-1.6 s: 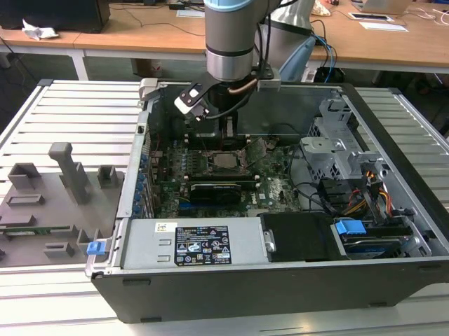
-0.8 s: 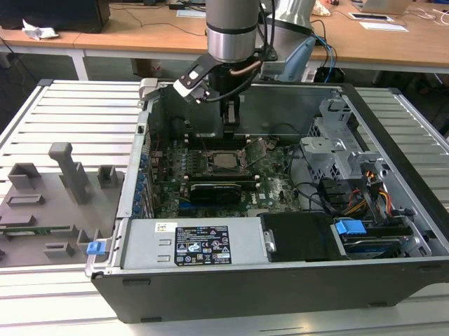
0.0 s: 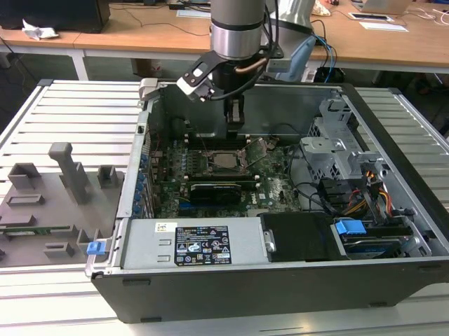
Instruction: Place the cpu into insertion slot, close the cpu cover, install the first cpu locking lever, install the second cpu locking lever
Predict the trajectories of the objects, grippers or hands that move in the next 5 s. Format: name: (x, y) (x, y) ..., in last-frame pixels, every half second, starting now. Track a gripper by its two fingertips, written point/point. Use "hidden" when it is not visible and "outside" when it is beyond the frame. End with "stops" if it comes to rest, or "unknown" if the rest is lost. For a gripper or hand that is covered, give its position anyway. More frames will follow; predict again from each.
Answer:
gripper: (232, 140)/(232, 140) (240, 140)/(240, 140) (246, 142)/(246, 142) (250, 142)/(250, 142) (253, 143)/(253, 142) (257, 143)/(257, 143) (260, 143)/(260, 143) (263, 144)/(263, 144) (264, 144)/(264, 144) (266, 144)/(266, 144) (269, 144)/(269, 144)

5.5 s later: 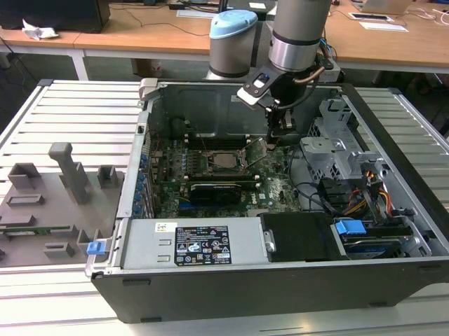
metal CPU socket cover: (253, 153) (252, 152) (250, 151) (249, 150) (246, 149) (243, 149) (241, 149) (239, 149) (237, 149) (235, 150) (232, 152)
gripper: (271, 144)/(271, 144) (272, 147)/(272, 147) (266, 148)/(265, 148) (263, 148)/(263, 148) (258, 148)/(257, 148) (254, 149)/(254, 148) (249, 149)/(249, 149) (245, 149)/(245, 149) (242, 150)/(242, 150) (238, 153)/(238, 153) (232, 155)/(232, 154)

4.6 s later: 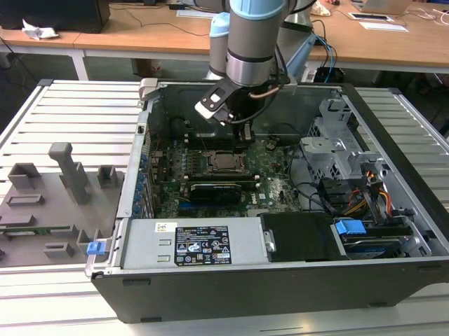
metal CPU socket cover: (234, 150) (232, 152) (230, 153) (228, 154) (227, 157) (226, 158) stops
gripper: (237, 154)/(237, 154) (231, 155)/(231, 155) (229, 157)/(229, 157) (226, 158)/(226, 157) (221, 158)/(221, 158) (219, 159)/(219, 159) stops

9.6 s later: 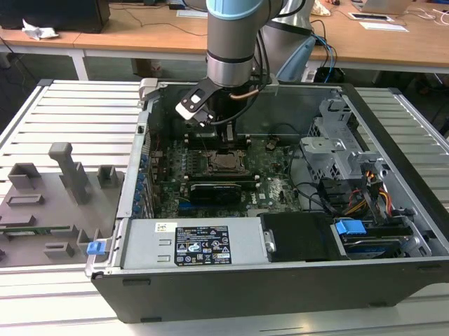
gripper: (223, 154)/(223, 154) (223, 154)/(223, 154) (223, 153)/(223, 153) (223, 151)/(223, 150) (224, 147)/(224, 147) (224, 142)/(224, 142) (225, 138)/(225, 138) stops

